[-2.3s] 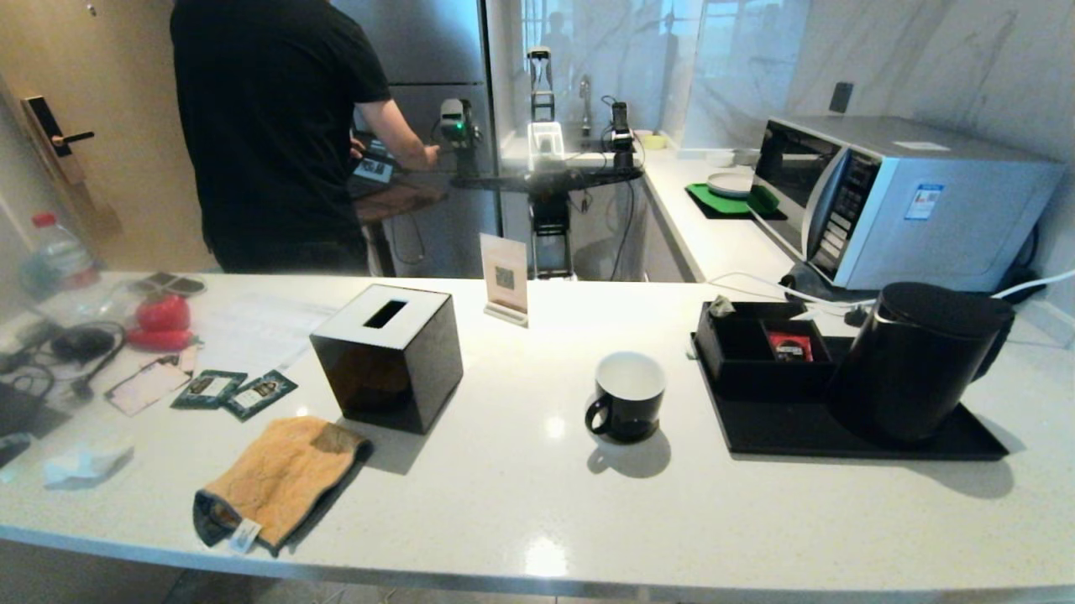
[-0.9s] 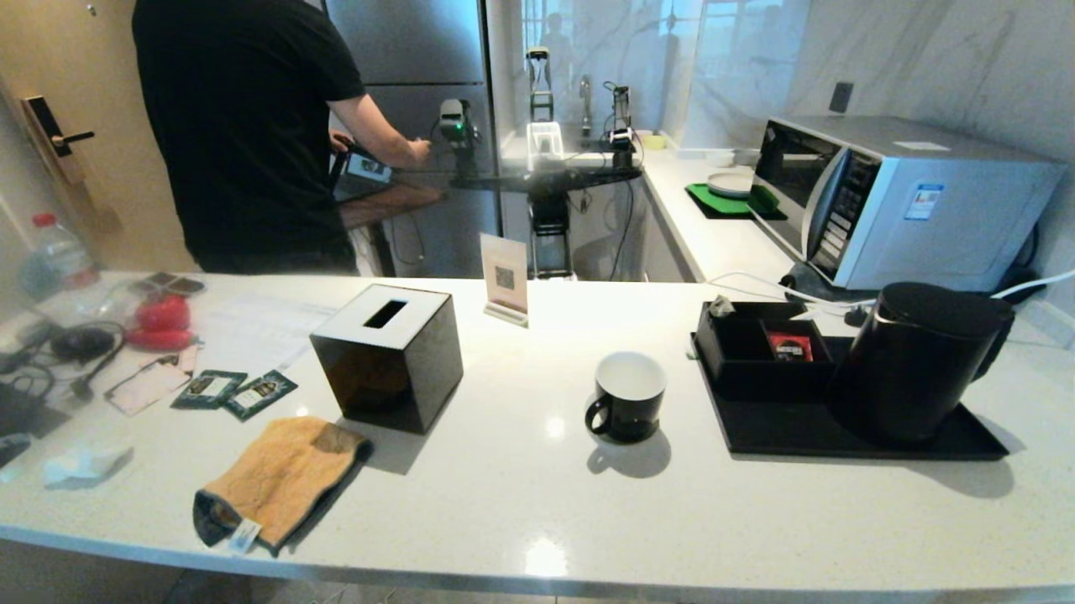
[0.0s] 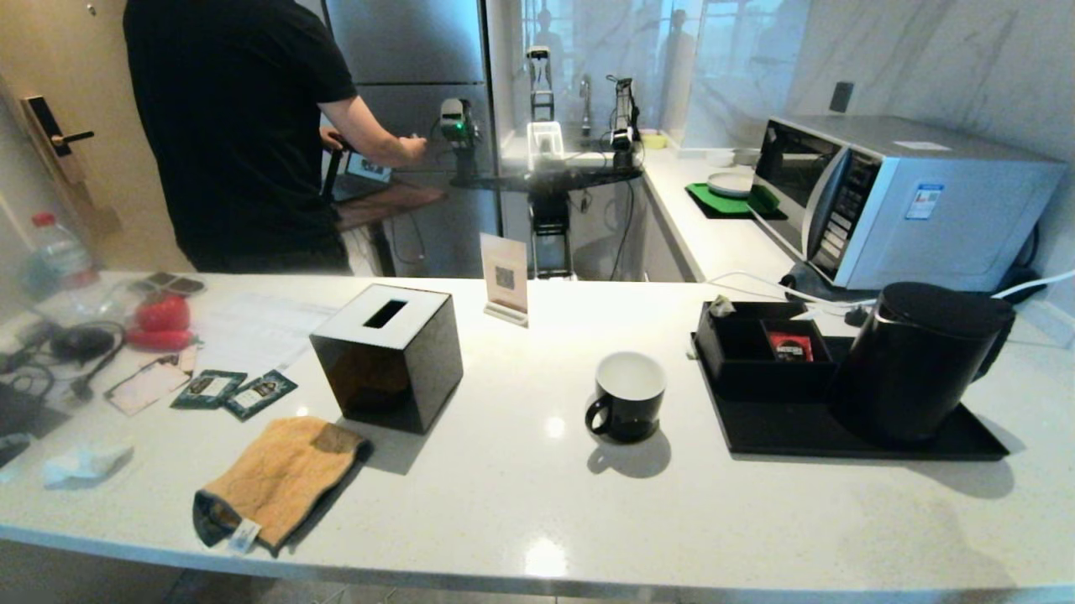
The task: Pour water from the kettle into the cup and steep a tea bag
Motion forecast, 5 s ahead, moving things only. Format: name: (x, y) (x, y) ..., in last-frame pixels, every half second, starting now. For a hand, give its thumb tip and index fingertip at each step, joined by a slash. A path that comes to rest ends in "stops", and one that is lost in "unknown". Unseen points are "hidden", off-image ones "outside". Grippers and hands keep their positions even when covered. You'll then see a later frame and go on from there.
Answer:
human hand on the right: (418, 139)/(427, 141) (404, 133)/(413, 133) (399, 125)/(407, 122) (394, 119)/(403, 115) (389, 112)/(399, 109) (386, 104)/(395, 100) (387, 100)/(396, 96) (393, 104)/(403, 100) (397, 106)/(407, 103) (402, 108)/(411, 106) (407, 113)/(416, 110)
robot's right gripper: outside outside outside outside (1060, 381) (1046, 369) (1037, 358) (1020, 361) (1016, 348) (1005, 340) (989, 326)

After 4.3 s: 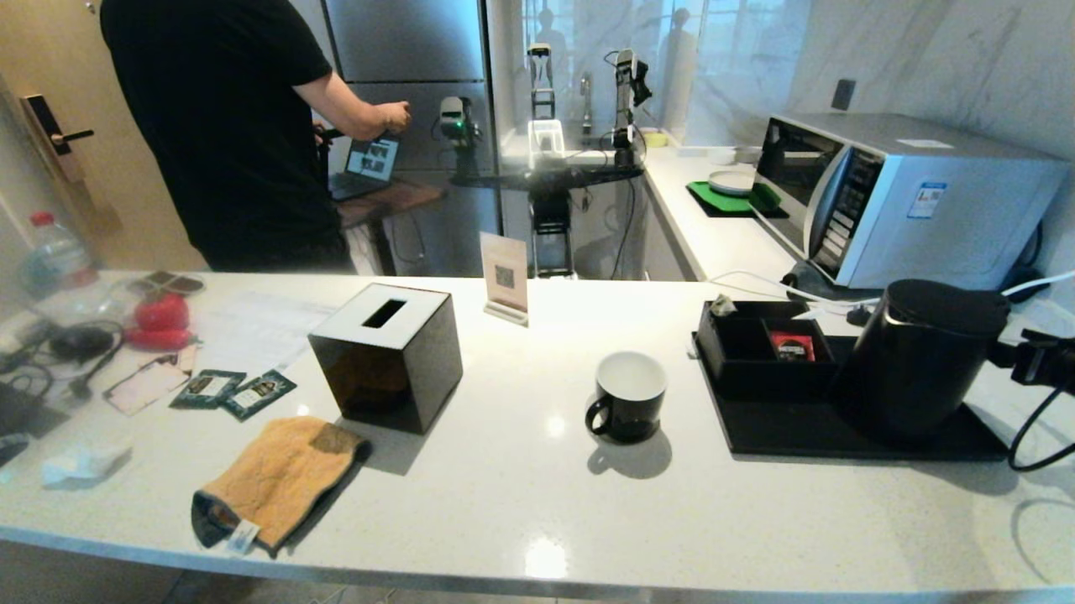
black electric kettle: (917, 361) (911, 360) (904, 359) stops
human hand on the right: (400, 106)/(410, 104) (405, 111)/(415, 109) (411, 117)/(419, 113) stops
robot's right gripper: (1008, 343) (995, 331) (980, 324) (981, 323) (971, 331) stops

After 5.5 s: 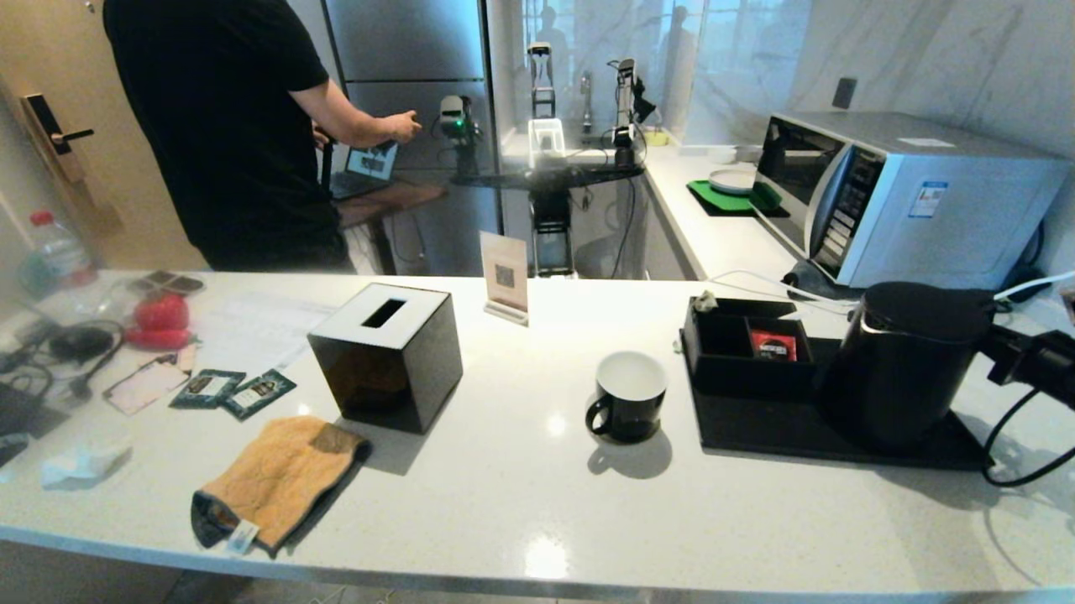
black electric kettle: (904, 362) (916, 364) (925, 361) (930, 353) (930, 347) (920, 338) (914, 352) (903, 364) (892, 372) (884, 379) (869, 378)
human hand on the right: (406, 116)/(415, 112) (393, 104)/(403, 99) (389, 113)/(397, 107) (393, 128)/(401, 122) outside outside (401, 144)/(412, 141) outside outside outside outside
robot's right gripper: (976, 328) (992, 329) (1007, 330) (1019, 327) (1027, 317) (1023, 306) (1025, 314) (1008, 319) (1001, 321) (984, 324) (971, 326)

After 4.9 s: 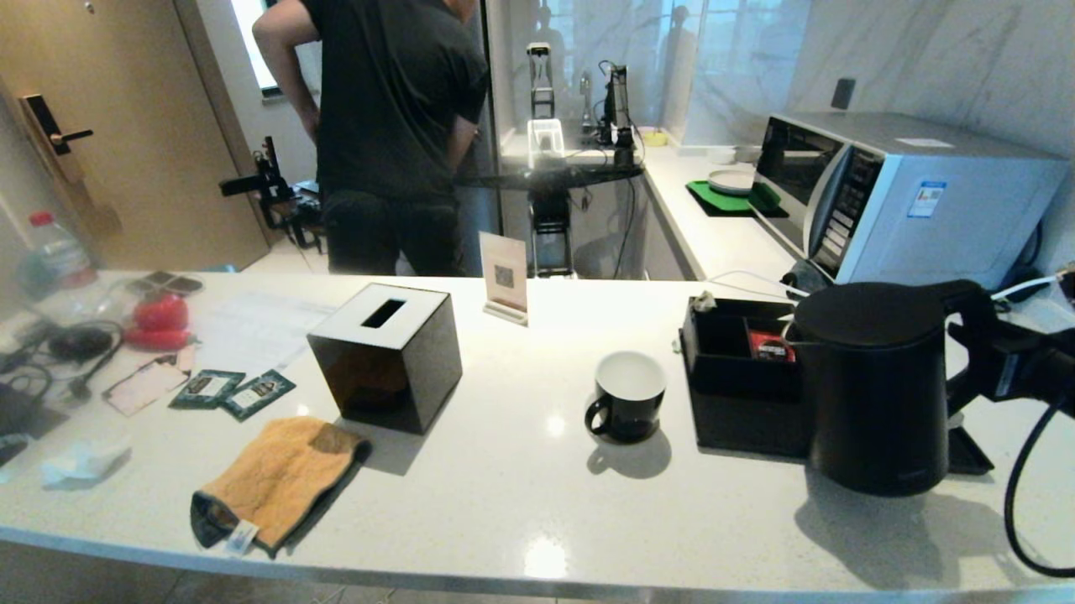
black electric kettle: (880, 383) (844, 363) (823, 350) (812, 350) (800, 346) (783, 350) (775, 350) (763, 349) (753, 349) stops
robot's right gripper: (979, 329) (947, 307) (928, 293) (918, 291) (906, 288) (885, 286) (877, 285) (855, 277) (842, 278) stops

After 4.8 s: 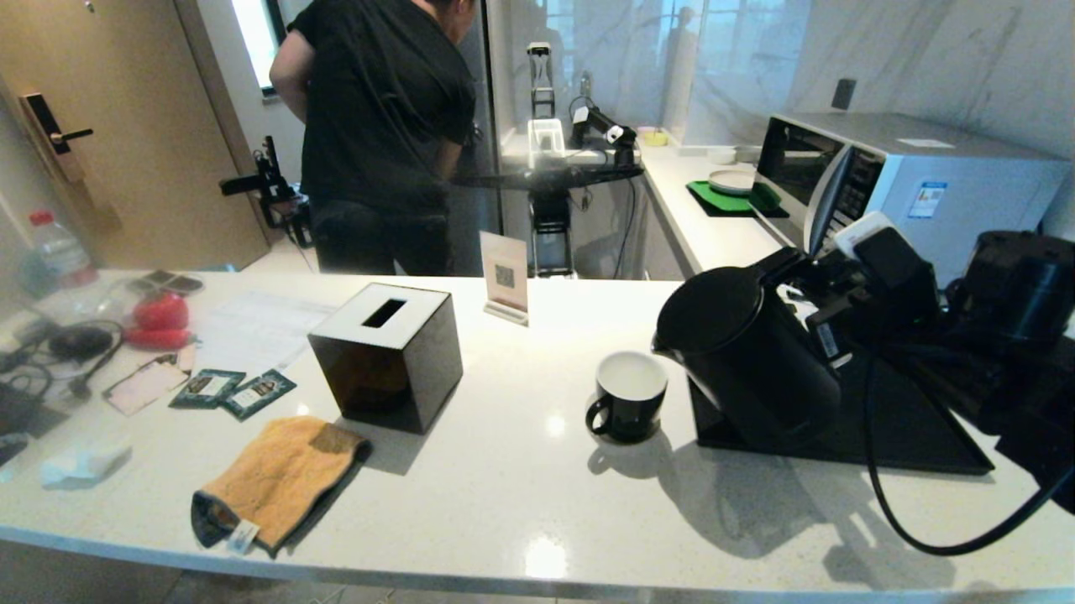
robot's right gripper: (835, 277) (835, 274) (832, 272) (830, 271) (827, 267) (821, 266) (814, 264) (810, 265) (804, 266) stops

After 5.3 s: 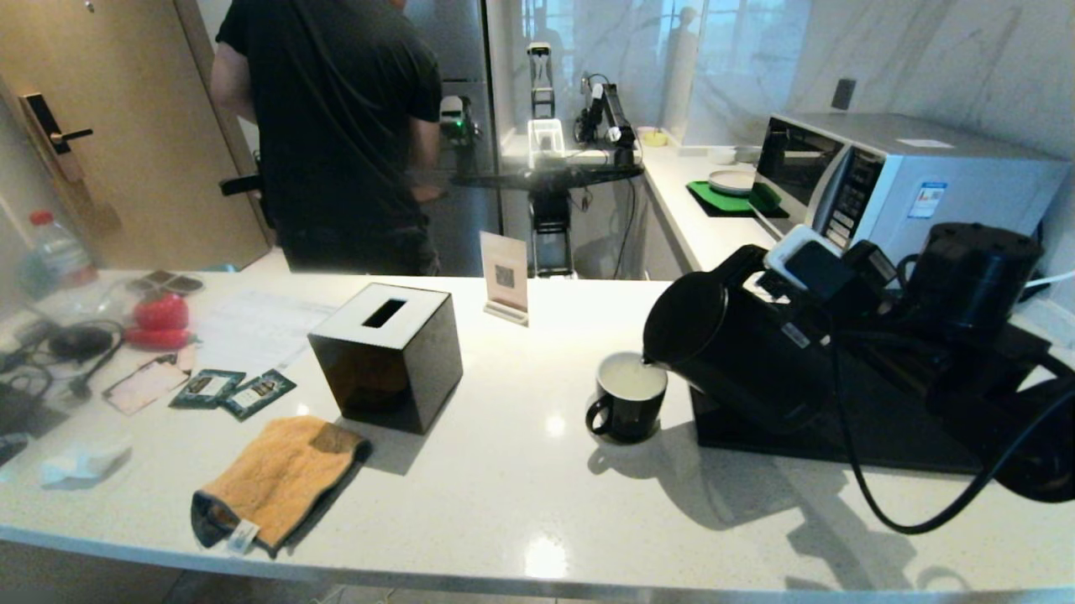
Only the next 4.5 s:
black electric kettle: (734, 342) (734, 342) (732, 342) (733, 341) (735, 337) (739, 331) (755, 321) (794, 304) (855, 291) (912, 293)
robot's right gripper: (800, 263) (799, 263) (798, 264) (798, 264) (805, 260) (813, 256) (838, 245) (899, 238) (979, 234) (1045, 253)

